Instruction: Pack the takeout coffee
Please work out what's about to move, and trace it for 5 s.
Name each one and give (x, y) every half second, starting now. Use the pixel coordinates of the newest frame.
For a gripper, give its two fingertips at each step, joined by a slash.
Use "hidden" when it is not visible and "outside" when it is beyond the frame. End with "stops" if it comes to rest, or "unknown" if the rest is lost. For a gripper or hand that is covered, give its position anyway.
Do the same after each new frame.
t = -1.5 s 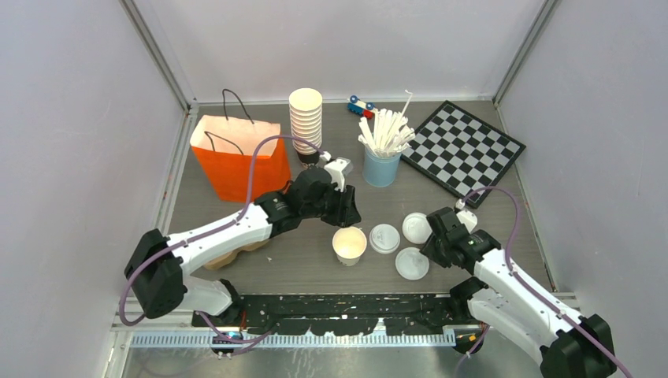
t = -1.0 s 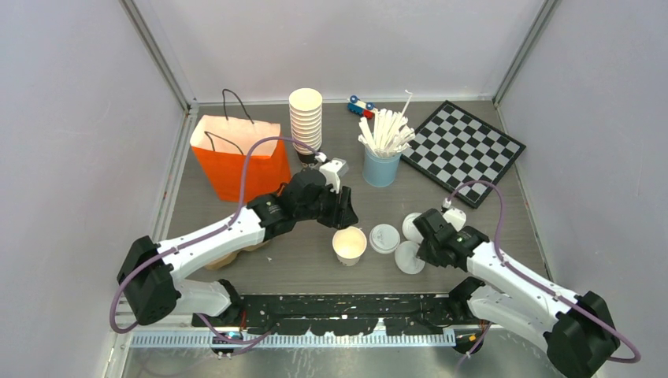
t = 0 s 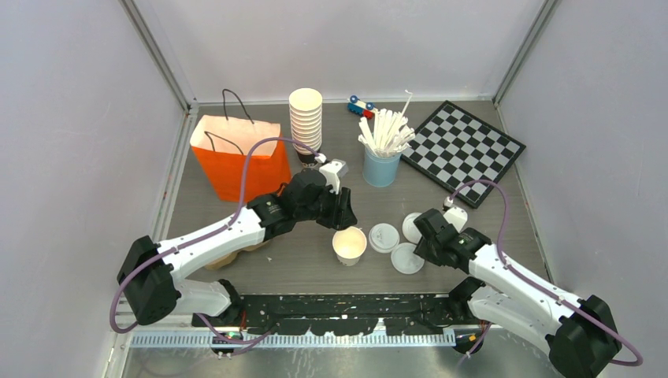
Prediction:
white plastic lid: (407, 258) (405, 257) (404, 255) (402, 253) (401, 250) (411, 235) (419, 224) (422, 221) (421, 222) (421, 222) hidden
robot's left gripper: (344, 215)/(356, 220) (344, 215)/(355, 220) (348, 220)/(359, 224) (348, 219)/(359, 223) (348, 219)/(360, 223) (350, 219)/(363, 224) (362, 220)/(378, 226) (362, 225)/(379, 232) (362, 207)/(380, 215) (320, 194)/(346, 209) (281, 214)/(307, 236)
robot's right gripper: (418, 251)/(426, 255) (420, 253)/(422, 253) (418, 247)/(420, 248) (416, 254)/(422, 258) (416, 255)/(416, 255) (423, 239)/(423, 239) (440, 231)/(440, 231) (439, 223)/(441, 224) (426, 223)/(443, 232) (385, 218)/(412, 220) (370, 229)/(396, 224)

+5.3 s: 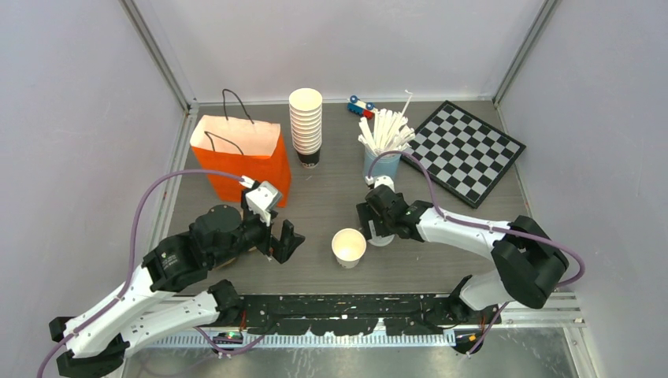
white plastic lid: (379, 231) (379, 231) (381, 219) (355, 235) (349, 243) stops
robot's left gripper: (278, 214)/(305, 236) (276, 213)/(303, 235) (279, 217)/(309, 232) (279, 217)/(304, 214) (285, 223)/(306, 218) (291, 229)/(310, 223) (296, 231)/(313, 225) (301, 232)/(315, 226) (316, 236)/(327, 233) (325, 237)/(334, 235) (331, 236)/(336, 235)
robot's right gripper: (367, 231)/(392, 223) (366, 230)/(390, 223) (372, 216)/(398, 211) (340, 237)/(366, 225) (337, 245)/(361, 231) (336, 248)/(360, 233) (334, 248)/(361, 232) (336, 243)/(363, 229) (360, 232)/(374, 228) (359, 233)/(368, 231) (363, 234)/(368, 233)

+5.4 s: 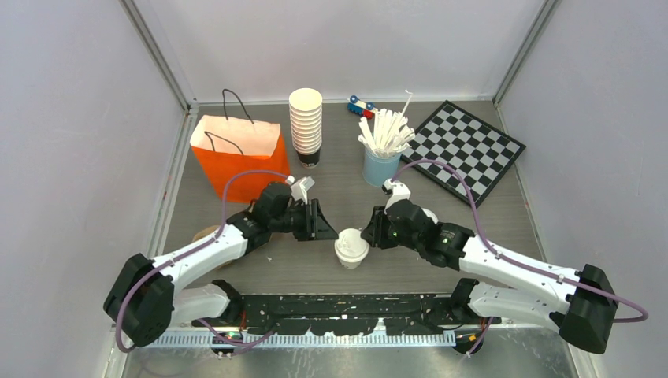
robot's right gripper: (363, 235)/(369, 234) (367, 230)/(380, 228) (365, 244)/(377, 243) (358, 253)/(369, 253) (359, 253)/(367, 254) (358, 253)/(365, 254) (358, 248)/(364, 251) (356, 243)/(367, 243) (354, 250)/(372, 250) (345, 250)/(362, 254) (345, 251)/(355, 254)

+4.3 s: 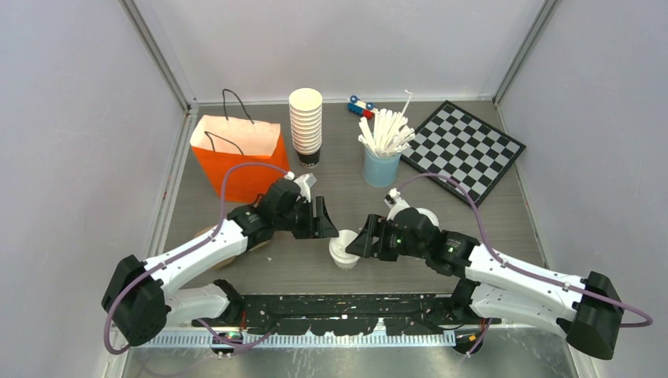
robot's left gripper: (323, 234)/(337, 233) (323, 237)/(336, 236) (324, 238)/(335, 237) (319, 243)/(328, 241) (317, 246)/(327, 244) (323, 246)/(334, 245) (326, 245)/(335, 244) (326, 245)/(335, 244) (325, 244)/(335, 243) (324, 228)/(340, 228) (275, 211)/(304, 215)
robot's right gripper: (347, 250)/(364, 252) (344, 251)/(357, 254) (346, 251)/(355, 254) (353, 239)/(364, 240) (353, 242)/(367, 242) (359, 242)/(371, 244) (359, 248)/(366, 250) (360, 250)/(365, 251) (359, 249)/(364, 251) (358, 237)/(378, 239) (339, 249)/(366, 236)

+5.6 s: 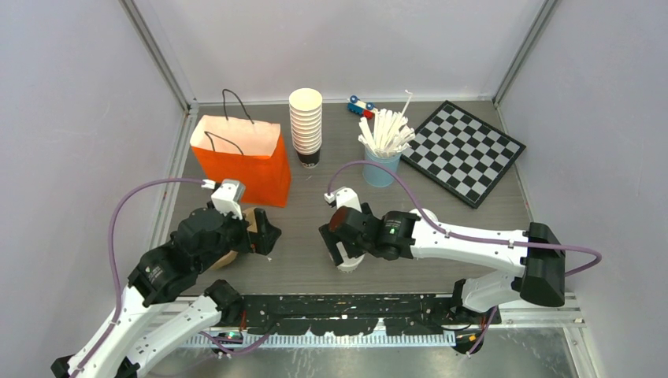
white paper cup: (348, 252) (348, 252) (350, 252) (350, 252) (350, 252) (364, 246) (384, 237) (393, 233) stops
white plastic lid: (348, 249) (347, 247) (350, 247) (350, 247) (350, 247) (364, 241) (385, 232) (394, 229) stops
robot's right gripper: (334, 252)/(361, 236) (337, 248)/(360, 235) (360, 227)/(387, 220) (333, 250)/(360, 234) (335, 250)/(361, 233) (337, 251)/(361, 235) (365, 221)/(391, 214) (382, 197)/(408, 195) (376, 206)/(405, 202) (378, 224)/(409, 216) (378, 229)/(407, 220)

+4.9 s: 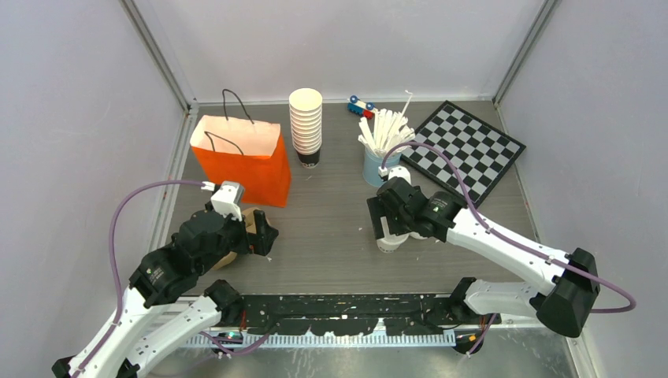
white paper cup: (391, 233) (391, 233) (387, 228) (378, 226) (365, 233) (353, 238) hidden (335, 230) (337, 228) (331, 226) (329, 226)
white plastic lid: (392, 229) (391, 229) (387, 219) (377, 227) (367, 244) hidden hidden (340, 246) (341, 245) (336, 243) (333, 242)
robot's right gripper: (378, 229)/(407, 220) (379, 228)/(406, 220) (378, 210)/(404, 205) (378, 212)/(405, 206) (371, 222)/(393, 213) (353, 262)/(362, 234) (351, 250)/(354, 237) (343, 250)/(353, 232) (348, 253)/(353, 227) (348, 241)/(349, 228) (344, 238)/(348, 229)

